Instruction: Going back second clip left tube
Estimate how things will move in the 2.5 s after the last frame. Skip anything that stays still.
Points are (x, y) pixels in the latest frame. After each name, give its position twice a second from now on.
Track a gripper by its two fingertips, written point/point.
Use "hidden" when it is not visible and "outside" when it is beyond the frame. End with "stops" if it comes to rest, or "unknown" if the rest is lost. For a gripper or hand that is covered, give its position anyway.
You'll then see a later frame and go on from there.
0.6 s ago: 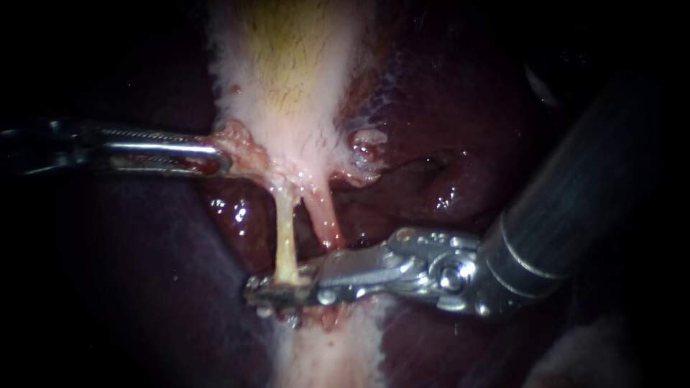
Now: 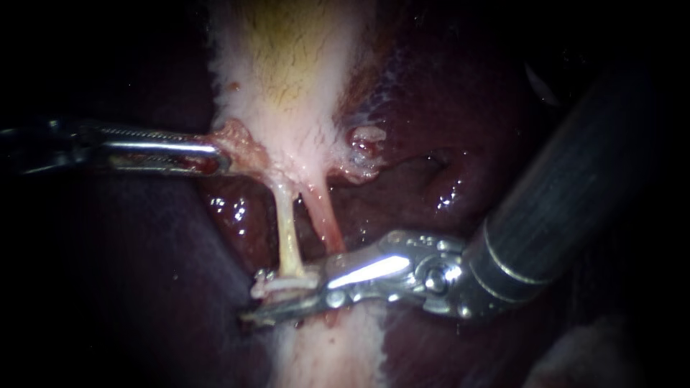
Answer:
white surgical clip: (285, 285) (296, 250) (298, 255) (295, 255) (295, 254) (302, 252)
yellowish tube: (288, 239) (296, 224) (296, 227) (294, 227) (294, 227) (301, 223)
right gripper: (259, 277)/(241, 319) (271, 239)/(256, 286) (286, 222)/(272, 276) (370, 190)/(364, 254) (416, 179)/(413, 247) (417, 181)/(415, 248)

